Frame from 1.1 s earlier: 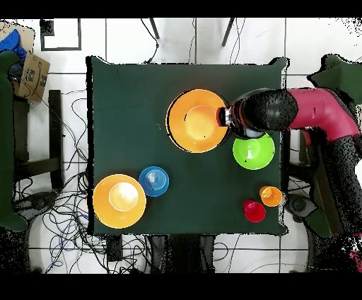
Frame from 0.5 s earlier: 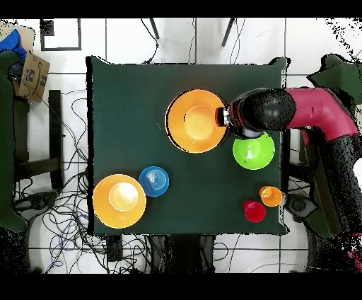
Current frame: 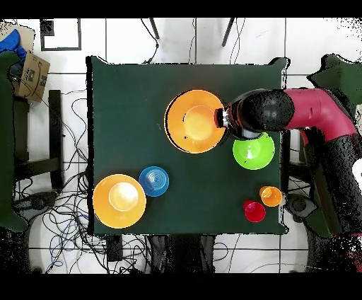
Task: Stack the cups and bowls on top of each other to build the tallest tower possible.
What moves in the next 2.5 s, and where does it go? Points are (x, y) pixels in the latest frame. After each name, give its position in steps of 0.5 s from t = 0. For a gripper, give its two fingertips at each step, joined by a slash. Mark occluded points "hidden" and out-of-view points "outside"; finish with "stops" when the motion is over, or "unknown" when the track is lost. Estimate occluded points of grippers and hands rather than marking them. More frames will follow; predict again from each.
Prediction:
large orange bowl: (195, 122) (194, 122) (192, 121) (188, 121) stops
gripper: (226, 118)/(226, 118) (225, 118)/(225, 118) (219, 119)/(231, 118) (218, 120)/(230, 119) stops

